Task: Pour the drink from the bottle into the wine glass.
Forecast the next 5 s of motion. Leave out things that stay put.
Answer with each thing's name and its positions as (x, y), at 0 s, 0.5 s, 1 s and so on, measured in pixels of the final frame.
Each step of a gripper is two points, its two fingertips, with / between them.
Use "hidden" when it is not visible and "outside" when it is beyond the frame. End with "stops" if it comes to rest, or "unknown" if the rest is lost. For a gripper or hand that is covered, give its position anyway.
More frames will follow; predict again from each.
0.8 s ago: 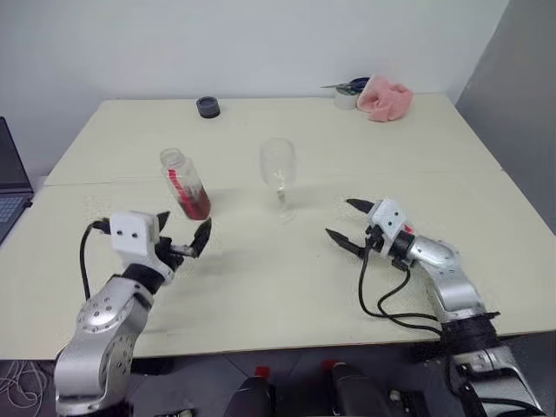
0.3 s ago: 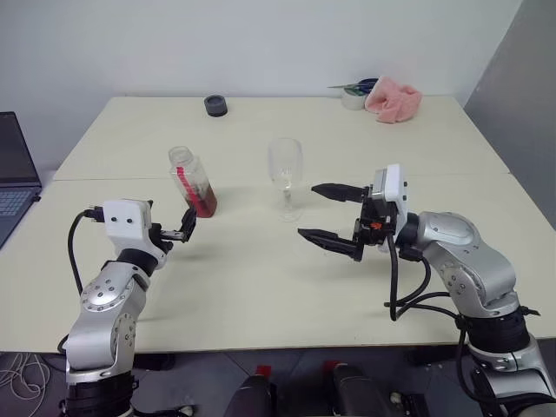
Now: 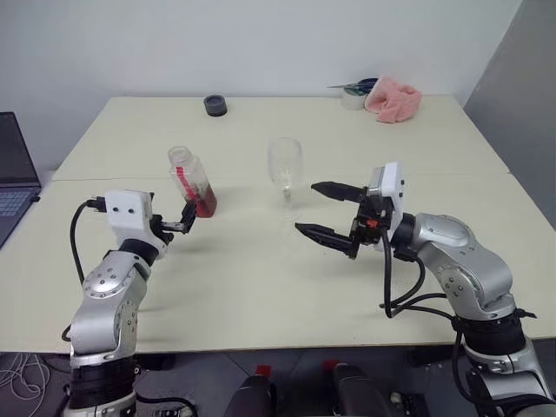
clear drink bottle with red stripe: (193, 182) (193, 182) (196, 180) (195, 179) (208, 169) (229, 132) (238, 118) (240, 119) (238, 117) (237, 114) (236, 110)
left gripper: (154, 193)/(193, 200) (165, 181)/(202, 189) (176, 177)/(213, 183) (182, 173)/(216, 177) (196, 161)/(227, 167) (214, 120)/(240, 142) (226, 105)/(245, 133) (235, 101)/(242, 136) (237, 99)/(238, 134) (239, 97)/(234, 132) (240, 94)/(232, 129)
right gripper: (295, 224)/(311, 186) (295, 222)/(314, 187) (296, 216)/(316, 180) (297, 211)/(318, 175) (301, 206)/(322, 171) (311, 183)/(338, 153) (309, 171)/(337, 140) (310, 160)/(339, 133) (311, 157)/(340, 130) stops

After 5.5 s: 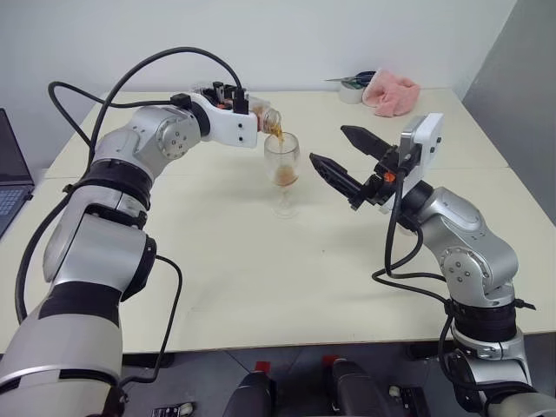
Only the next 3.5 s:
clear drink bottle with red stripe: (235, 107) (234, 101) (233, 94) (238, 84) (243, 73) (222, 90) (198, 136) (174, 181)
left gripper: (241, 90)/(230, 125) (241, 84)/(228, 119) (239, 78)/(228, 112) (235, 68)/(240, 101) (232, 58)/(252, 90) (205, 78)/(240, 97) (182, 125)/(216, 136) (158, 171)/(192, 175)
right gripper: (309, 154)/(341, 127) (309, 154)/(341, 127) (309, 154)/(340, 127) (309, 155)/(340, 128) (308, 155)/(340, 128) (310, 173)/(338, 145) (313, 201)/(338, 171) (316, 228)/(337, 197)

